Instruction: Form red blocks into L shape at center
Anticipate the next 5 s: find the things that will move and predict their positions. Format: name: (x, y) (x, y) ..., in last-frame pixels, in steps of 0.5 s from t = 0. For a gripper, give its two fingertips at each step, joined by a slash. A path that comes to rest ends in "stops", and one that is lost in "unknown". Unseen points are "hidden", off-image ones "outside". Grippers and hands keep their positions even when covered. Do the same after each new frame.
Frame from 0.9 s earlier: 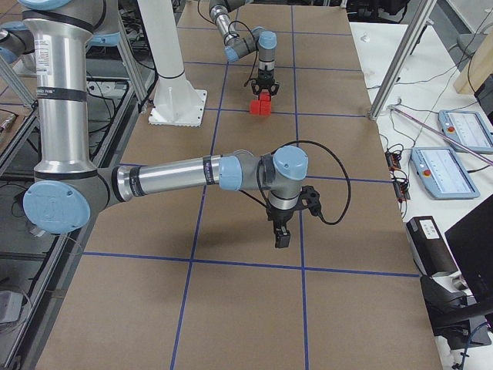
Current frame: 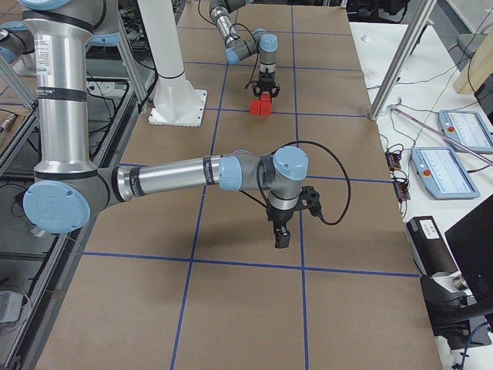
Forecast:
robot's left gripper: (269, 105)/(260, 104) (269, 105)/(260, 105) (269, 105)/(260, 105) (269, 105)/(260, 105) (269, 106)/(260, 106) (270, 107)/(260, 106) (271, 107)/(259, 106) (275, 104)/(258, 103) (276, 99)/(260, 99) (280, 88)/(263, 89) (299, 63)/(285, 68)

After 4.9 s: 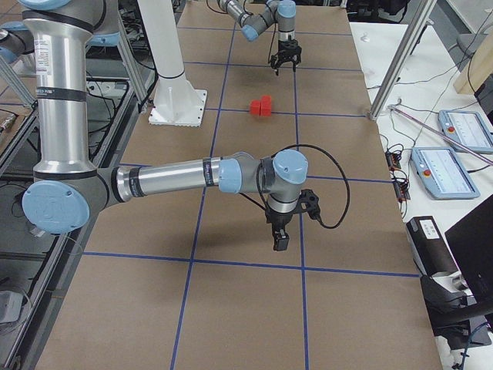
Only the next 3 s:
robot's left gripper: (293, 72)/(278, 76) (306, 37)/(297, 43) (296, 13)/(293, 19) (285, 2)/(282, 9) outside/(279, 2) stops
robot's right gripper: (270, 224)/(277, 248) (266, 227)/(272, 252) (263, 229)/(268, 254) stops

